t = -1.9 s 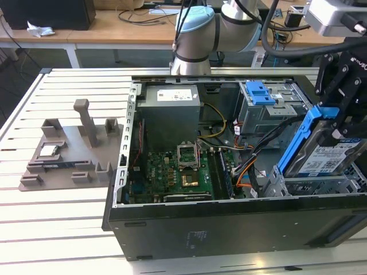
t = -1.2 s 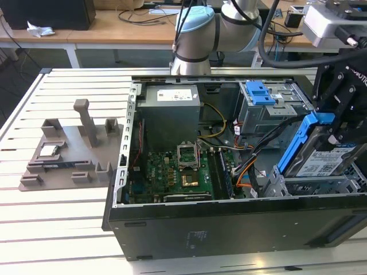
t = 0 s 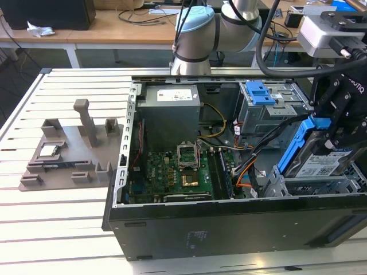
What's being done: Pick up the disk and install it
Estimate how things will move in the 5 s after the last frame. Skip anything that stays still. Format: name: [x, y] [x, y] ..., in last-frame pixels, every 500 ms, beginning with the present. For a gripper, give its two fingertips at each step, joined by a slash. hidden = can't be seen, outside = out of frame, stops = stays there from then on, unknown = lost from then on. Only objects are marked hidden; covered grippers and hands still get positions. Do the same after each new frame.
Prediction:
hard disk in blue caddy: [321, 154] [308, 174] [300, 186] stops
black two-finger gripper: [313, 147]/[317, 154] [311, 140]/[318, 154] [310, 137]/[318, 153] [311, 142]/[316, 150] [312, 145]/[315, 149] [313, 145]/[315, 149] [319, 145]/[320, 148] [325, 144]/[327, 148] [331, 144]/[333, 147] stops

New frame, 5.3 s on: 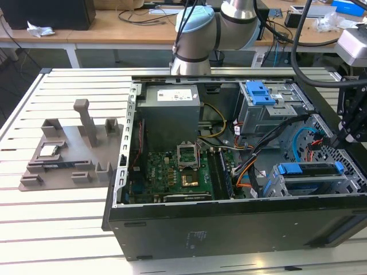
black two-finger gripper: [331, 144]/[333, 147] [329, 143]/[338, 149] [327, 143]/[340, 150] [326, 143]/[336, 149] [325, 143]/[333, 148] [324, 143]/[329, 146] [323, 145]/[327, 147] [322, 149]/[326, 152] [321, 154]/[325, 157] [321, 158]/[324, 162] [320, 160]/[324, 163]

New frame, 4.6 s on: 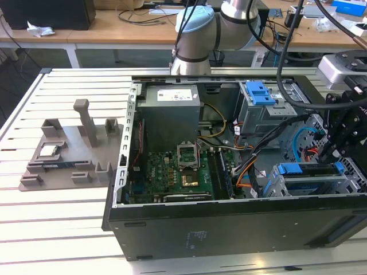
black two-finger gripper: [321, 159]/[324, 163] [320, 160]/[323, 163] [319, 161]/[323, 164] [319, 161]/[322, 165] [319, 162]/[322, 165] [319, 163]/[323, 166] [322, 157]/[326, 160] [328, 146]/[332, 150] [334, 138]/[338, 142] [334, 138]/[338, 142] [332, 134]/[340, 144]

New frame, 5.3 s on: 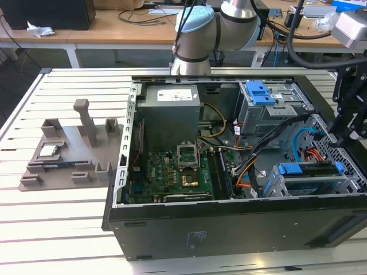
blue SATA cable: [306, 142] [306, 142] [306, 142] [306, 142] [306, 142] [306, 143] [306, 144] [306, 146] [305, 149] stops
black two-finger gripper: [331, 132]/[341, 146] [323, 129]/[332, 142] [317, 128]/[325, 142] [313, 132]/[320, 144] [313, 133]/[319, 143] [314, 137]/[318, 144] [315, 141]/[318, 145] [317, 146]/[319, 150] [316, 154]/[319, 158] [315, 158]/[318, 162] [313, 160]/[315, 164]

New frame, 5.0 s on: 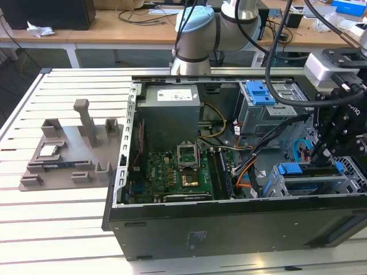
black two-finger gripper: [313, 160]/[315, 164] [313, 161]/[315, 165] [312, 161]/[315, 165] [312, 162]/[315, 166] [312, 162]/[314, 166] [311, 162]/[313, 166] [311, 163]/[313, 167] [311, 164]/[314, 168] [312, 164]/[315, 168] [317, 153]/[320, 157] [324, 139]/[327, 143]

